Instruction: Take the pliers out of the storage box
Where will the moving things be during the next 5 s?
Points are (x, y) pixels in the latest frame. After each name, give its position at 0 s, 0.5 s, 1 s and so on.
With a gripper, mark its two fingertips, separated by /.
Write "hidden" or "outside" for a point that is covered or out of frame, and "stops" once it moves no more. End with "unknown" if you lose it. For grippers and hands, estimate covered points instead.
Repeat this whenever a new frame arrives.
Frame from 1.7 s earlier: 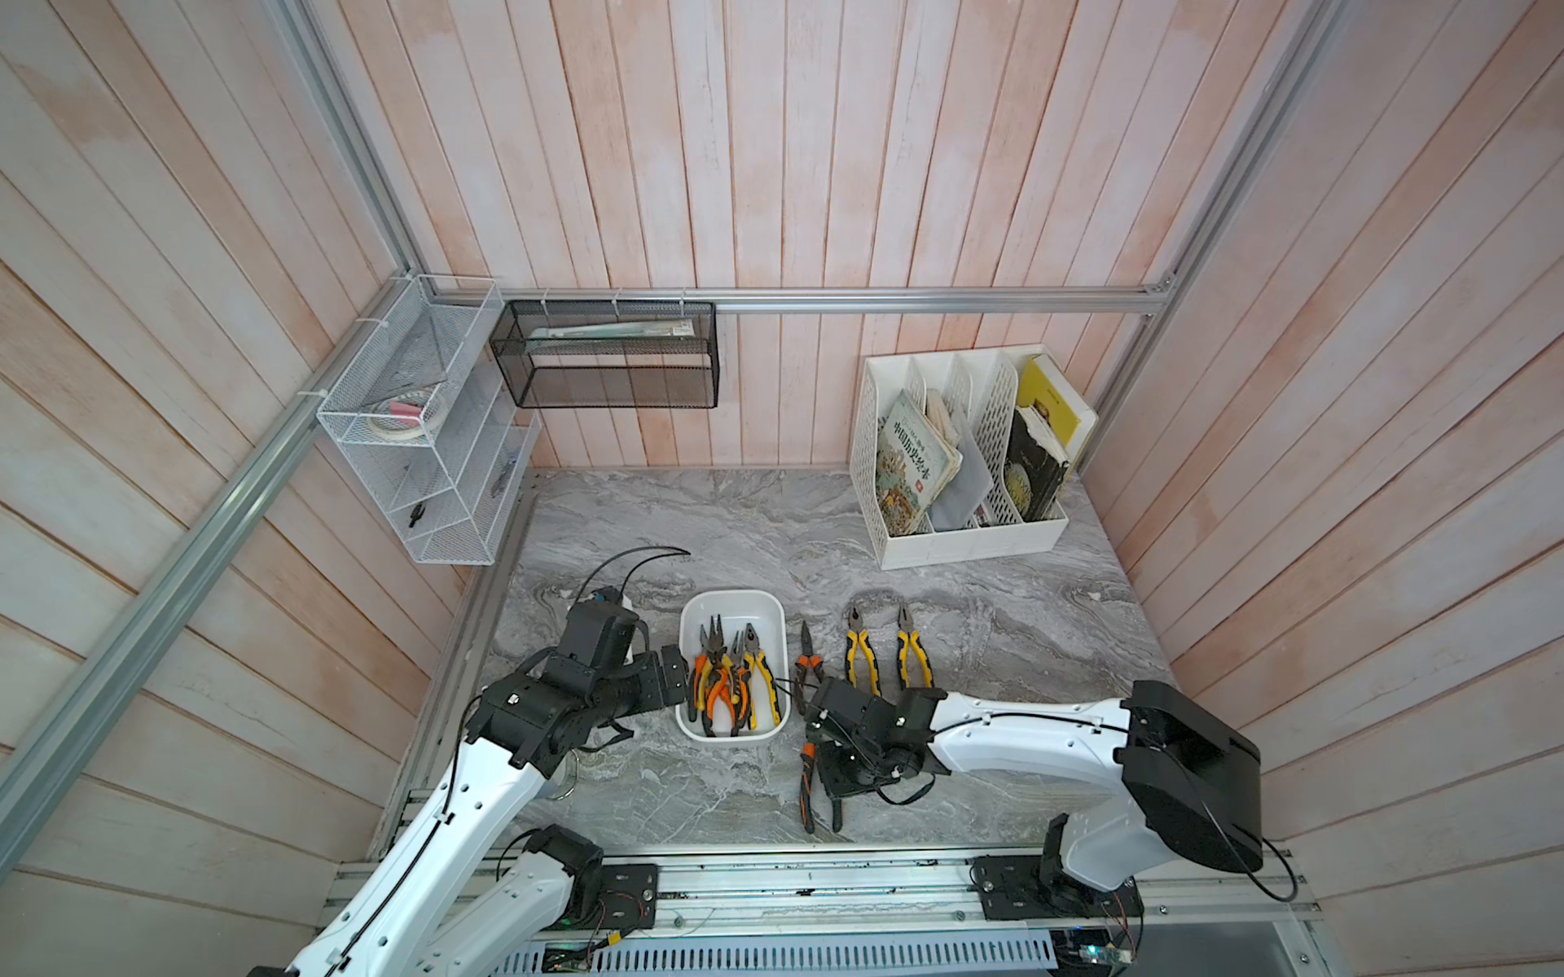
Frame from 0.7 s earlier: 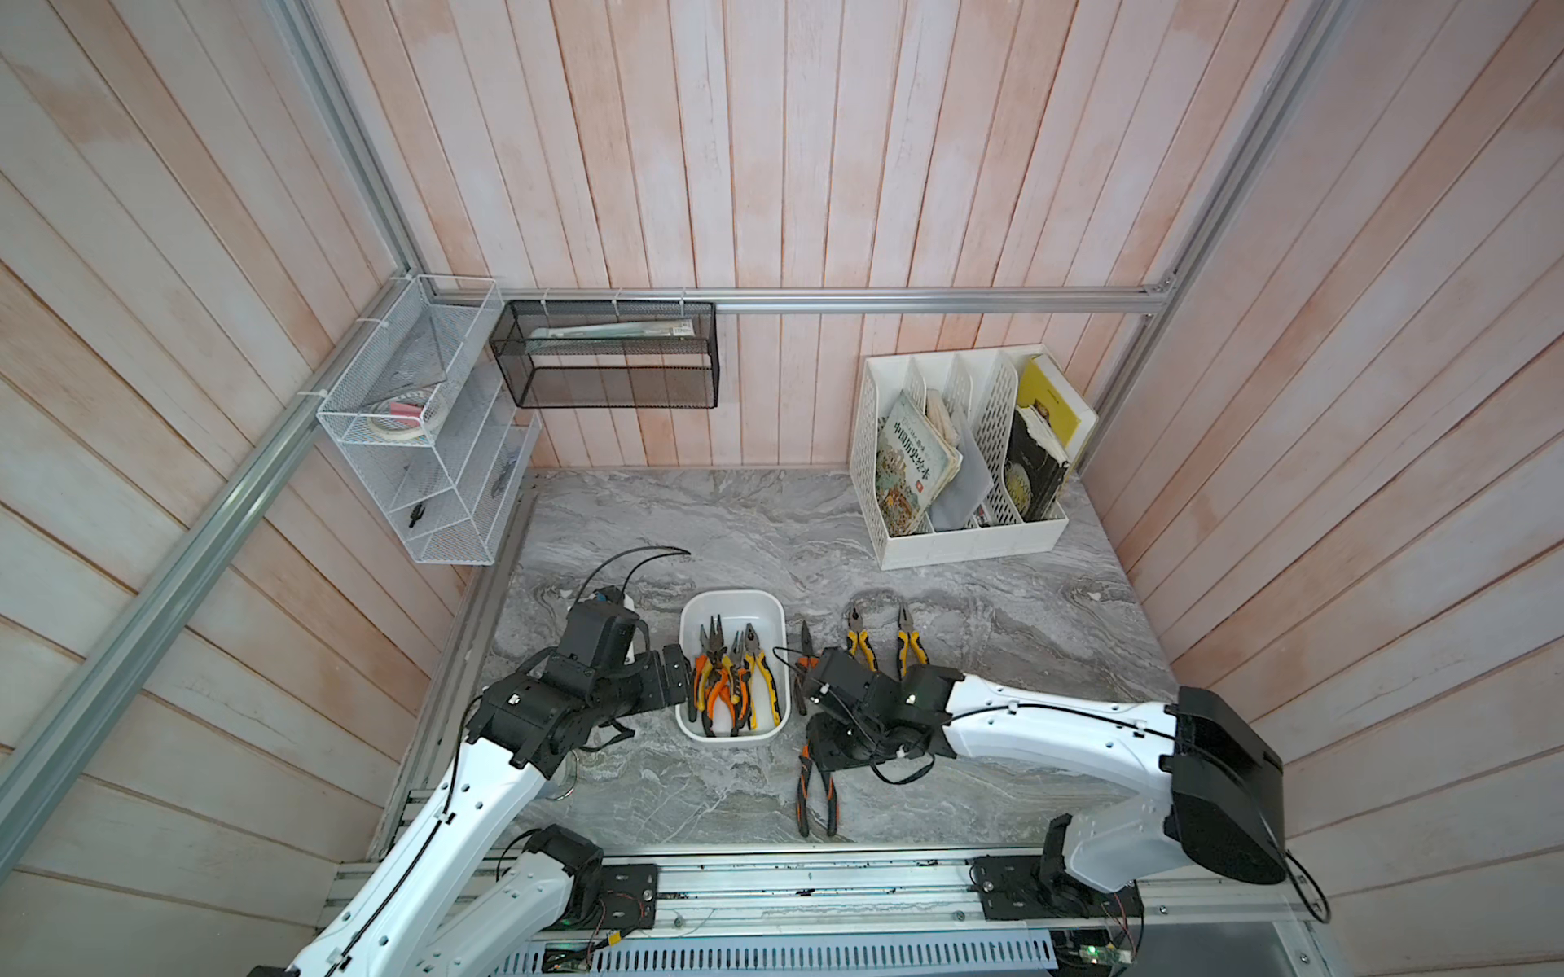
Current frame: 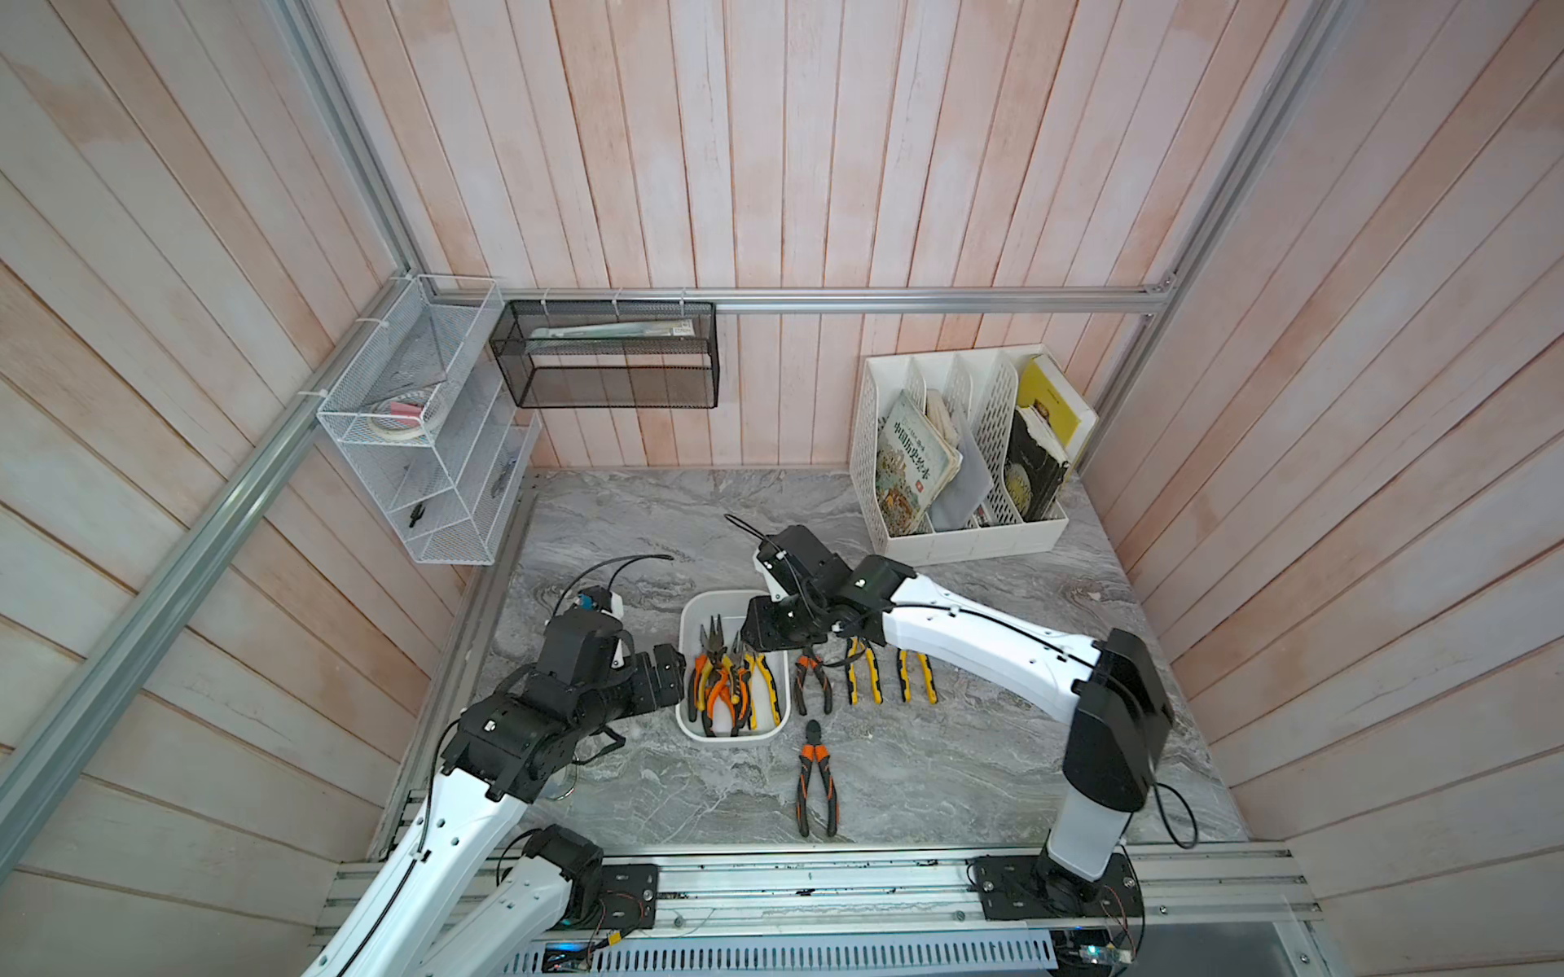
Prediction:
yellow and black combination pliers: (711, 667) (711, 667) (711, 667) (711, 667) (711, 667) (711, 667) (715, 656) (726, 623) (767, 644) (809, 664) (786, 664)
robot's right gripper: (740, 636)/(761, 635) (722, 654)/(742, 650) (708, 672)/(724, 667) (717, 671)/(733, 666) (717, 678)/(733, 672) (719, 677)/(729, 673) (718, 670)/(726, 667) (738, 629)/(746, 627) (835, 647)/(842, 646) (825, 670)/(833, 668) (795, 681)/(803, 680)

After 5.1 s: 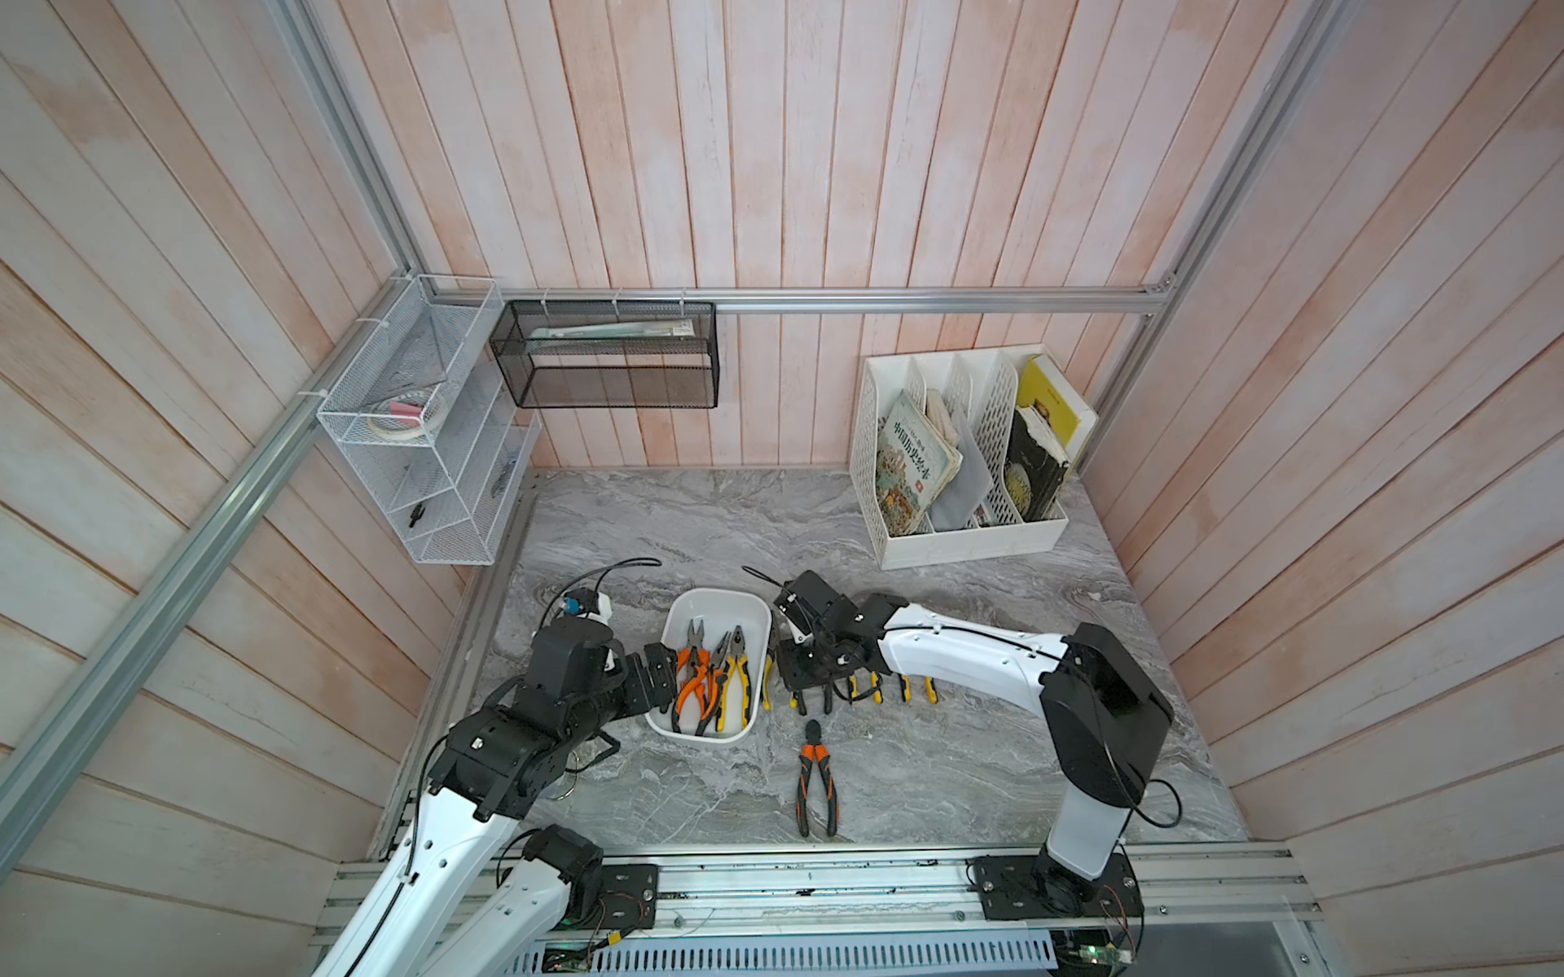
white storage box: (711, 664) (670, 659) stops
yellow and black combination pliers: (779, 664) (736, 657) (748, 659) (757, 664) (769, 672) stops
orange long-nose pliers: (699, 681) (662, 677) stops
yellow long-nose pliers: (736, 679) (694, 672) stops
orange and grey pliers: (692, 672) (655, 669) stops
small orange pliers: (701, 686) (660, 681) stops
robot's left gripper: (611, 673)/(675, 657) (611, 673)/(675, 657) (611, 673)/(675, 657) (611, 673)/(675, 657) (611, 673)/(675, 657) (611, 673)/(675, 657) (608, 673)/(673, 657) (591, 670)/(656, 651) (581, 671)/(645, 650) stops
robot's right gripper: (783, 675)/(790, 673) (741, 668)/(747, 667) (755, 672)/(762, 670) (771, 678)/(778, 677) (775, 686)/(782, 685) (763, 681)/(781, 678) (728, 634)/(747, 632) (667, 672)/(696, 670) (653, 698)/(681, 696) (656, 701)/(678, 700) (672, 694)/(680, 693)

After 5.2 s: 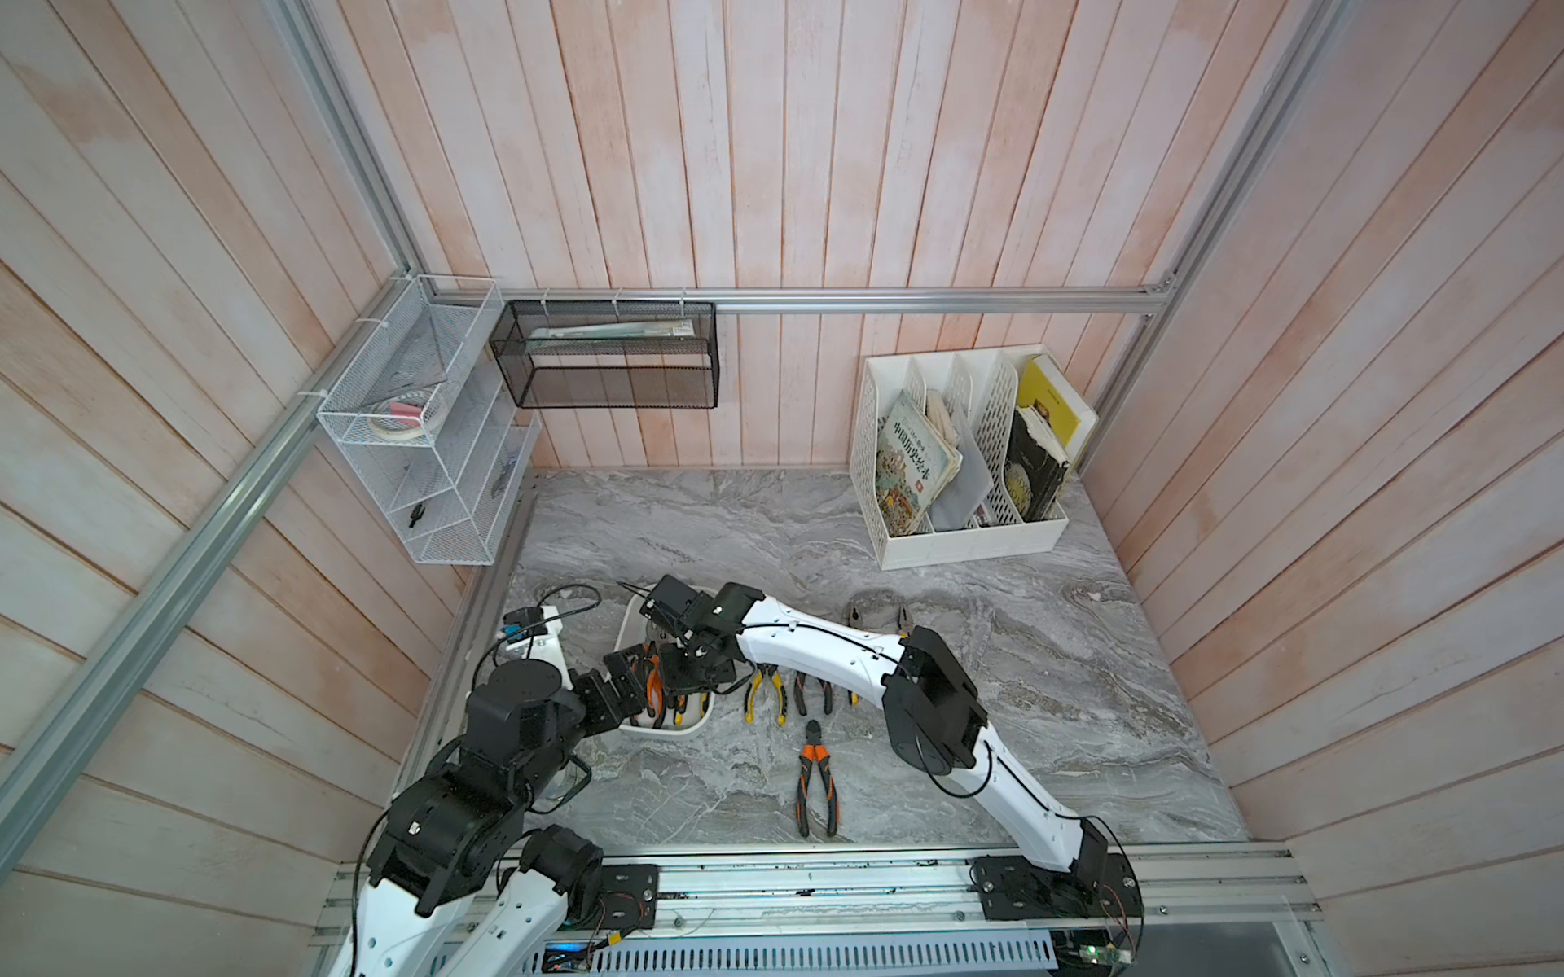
orange long-nose pliers: (672, 674) (709, 664) (746, 725) (765, 769) stops
robot's right gripper: (675, 689)/(682, 688) (717, 680)/(725, 679) (785, 792)/(792, 791) (777, 796)/(786, 795) (751, 778)/(779, 776) (720, 667)/(747, 668) (669, 665)/(689, 665) (673, 679)/(692, 680) (670, 673)/(689, 676) stops

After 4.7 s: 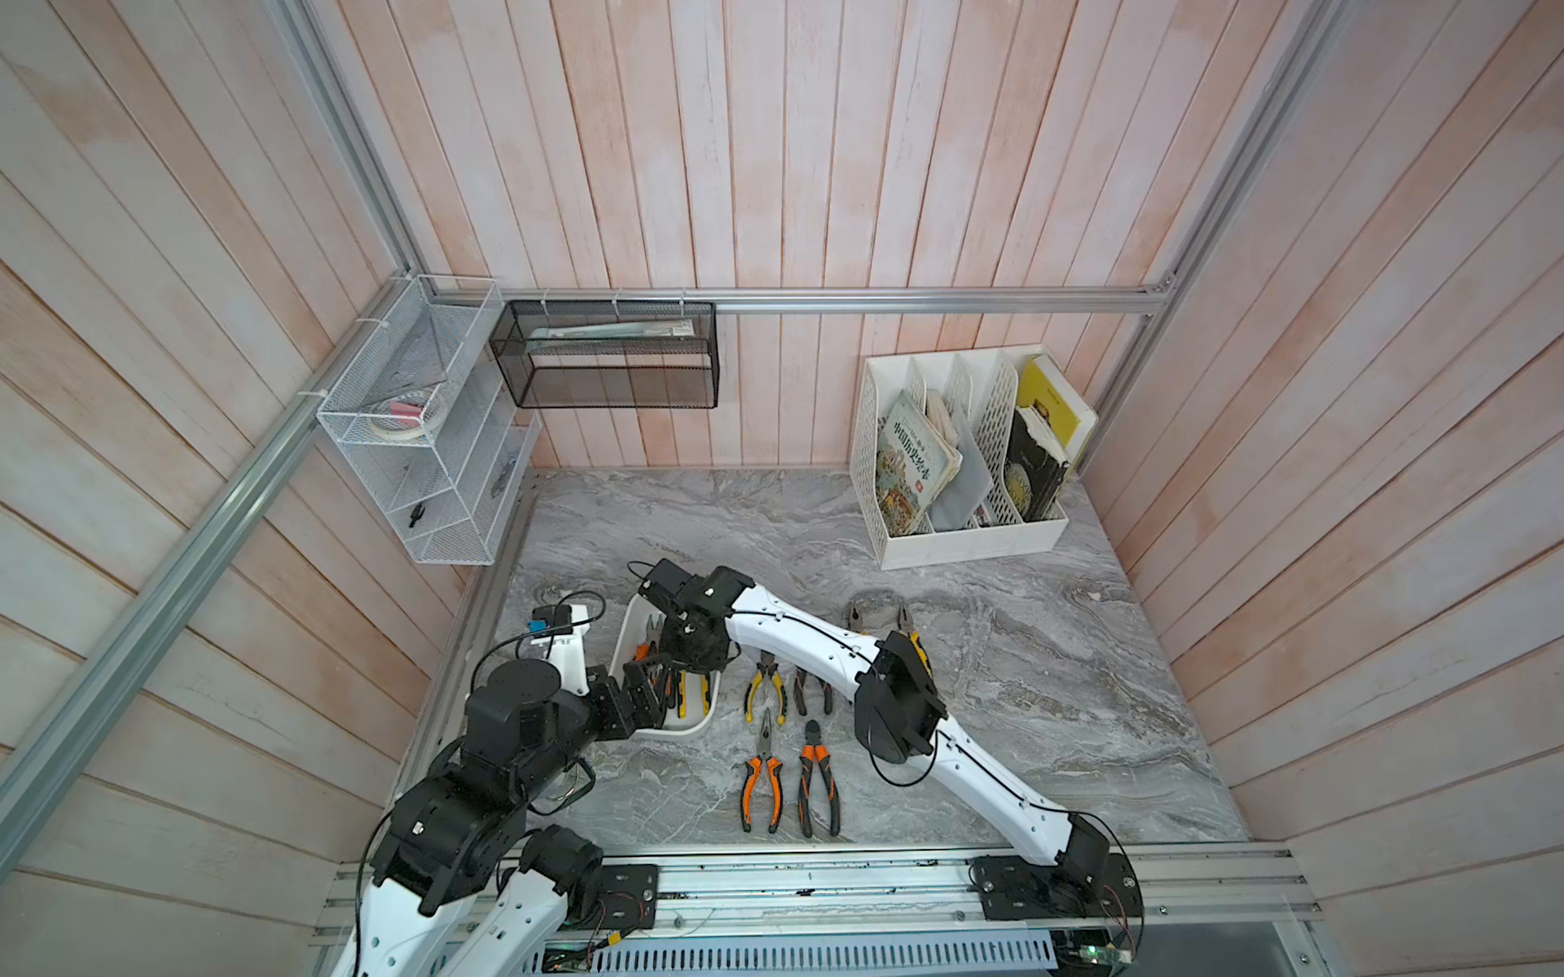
yellow long-nose pliers: (694, 672) (701, 639) (767, 612) (903, 640) (951, 706) (931, 763) stops
robot's right gripper: (678, 668)/(685, 670) (681, 654)/(689, 656) (720, 557)/(729, 559) (941, 635)/(950, 636) (926, 711)/(934, 713) (910, 752)/(918, 755) (902, 751)/(922, 759) (898, 705)/(935, 719) (904, 745)/(951, 755) (913, 766)/(949, 772) (920, 768)/(960, 774)

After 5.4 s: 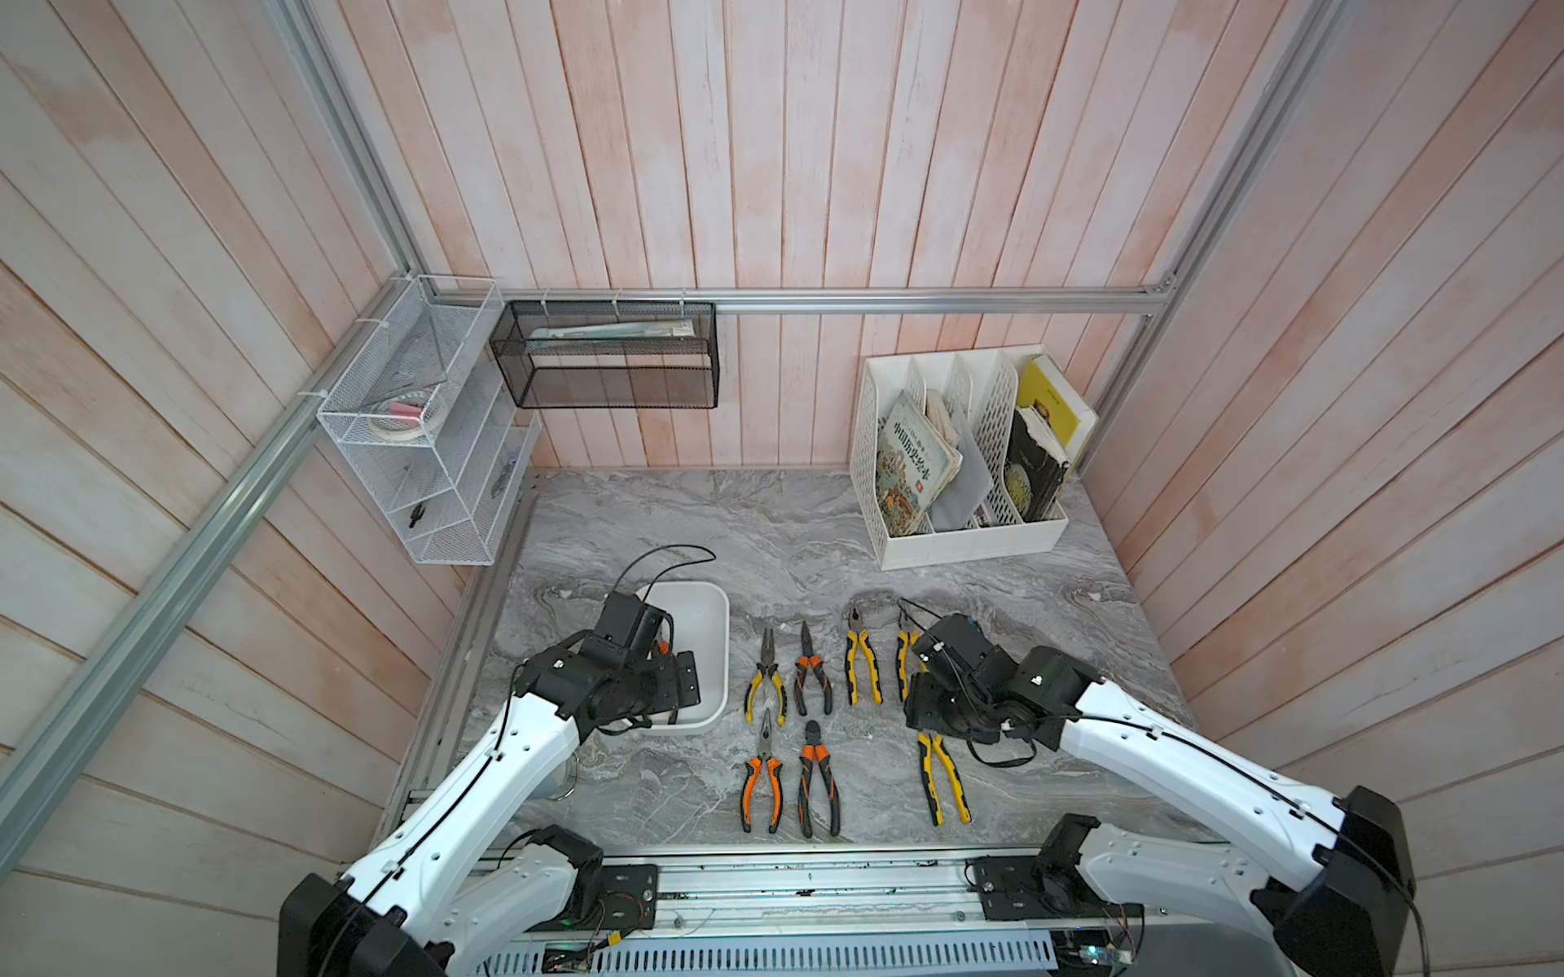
orange and grey pliers: (655, 669) (655, 669) (655, 669) (656, 666) (660, 658) (662, 640) (772, 684) (840, 749) (869, 747) stops
robot's left gripper: (631, 695)/(695, 682) (636, 699)/(694, 685) (658, 679)/(692, 667) (673, 668)/(697, 658) (678, 663)/(689, 658) (683, 640)/(689, 638) (778, 686)/(787, 684) (858, 759)/(866, 757) (896, 745)/(903, 743) (898, 744)/(905, 741) (891, 750)/(917, 736)
robot's right gripper: (906, 707)/(949, 716) (918, 721)/(955, 730) (921, 730)/(950, 736) (920, 735)/(947, 740) (917, 739)/(942, 743) (910, 742)/(932, 747) (927, 710)/(947, 716) (942, 715)/(961, 724) (942, 724)/(961, 733) stops

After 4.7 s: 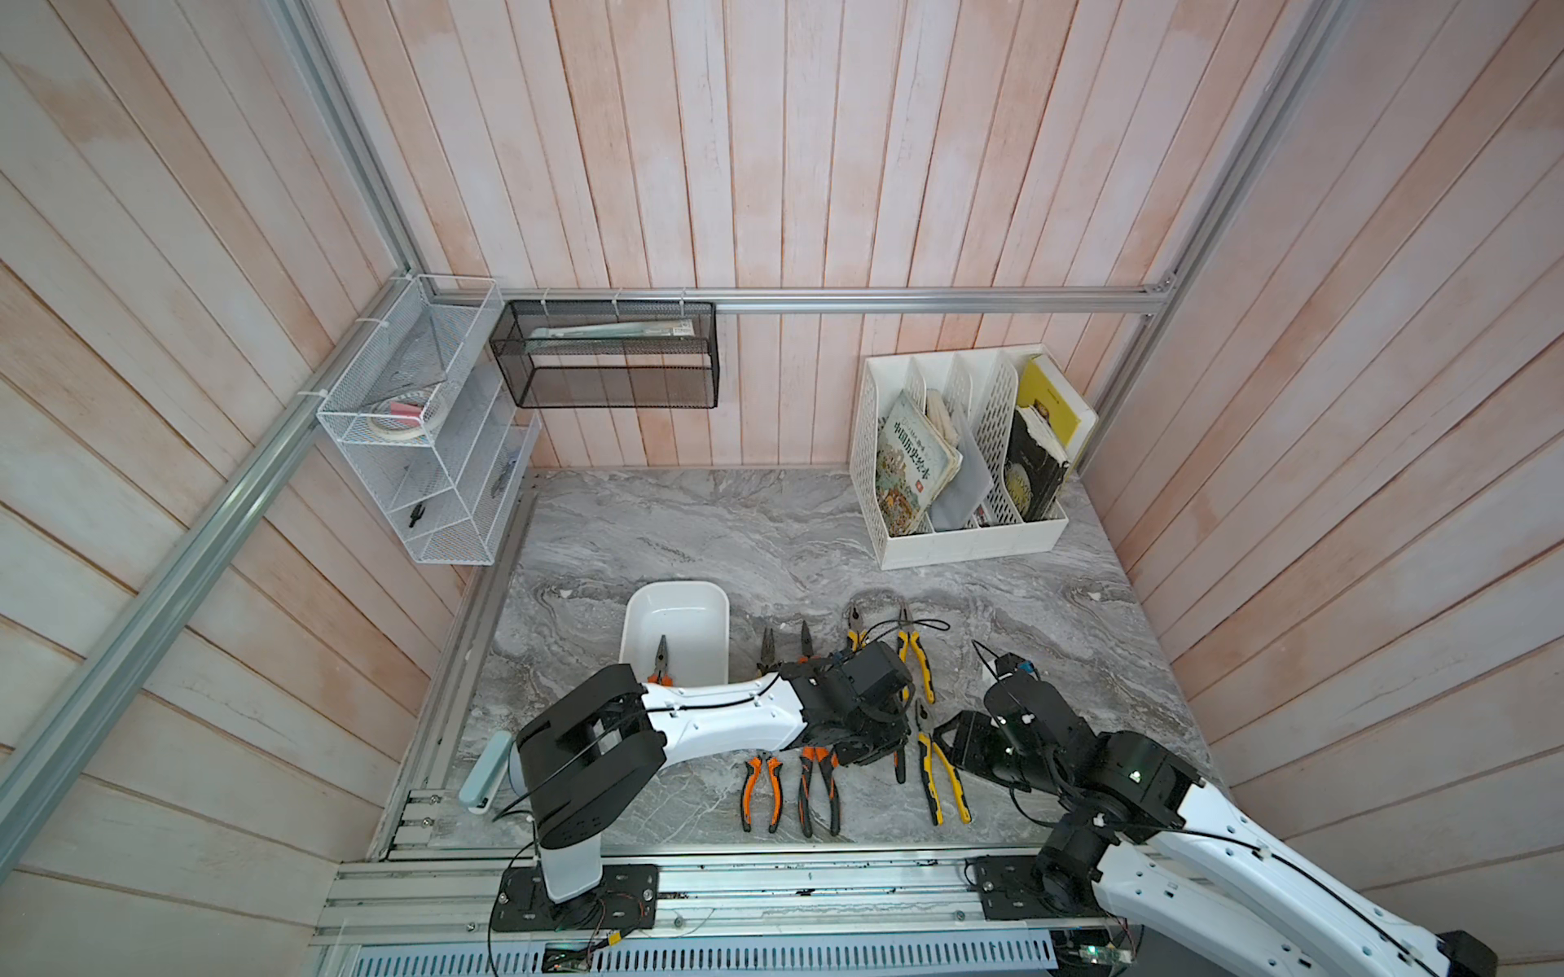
orange and grey pliers: (875, 738) (877, 748) (877, 750) (877, 750) (877, 750) (883, 756) (881, 771) stops
robot's left gripper: (896, 746)/(908, 740) (881, 739)/(909, 725) (768, 682)/(806, 666) (699, 721)/(737, 702) (700, 729)/(739, 710) (701, 732)/(742, 712) (710, 737)/(751, 718) (704, 740)/(748, 721) (685, 738)/(733, 718) (676, 739)/(725, 717) (641, 730)/(689, 703)
robot's right gripper: (935, 734)/(958, 743) (924, 739)/(960, 752) (868, 741)/(924, 753) (839, 728)/(899, 736) (842, 742)/(902, 745) (859, 770)/(906, 768) (863, 792)/(898, 787) (856, 797)/(902, 790) (847, 774)/(894, 770) (861, 780)/(894, 778) (861, 769)/(907, 768)

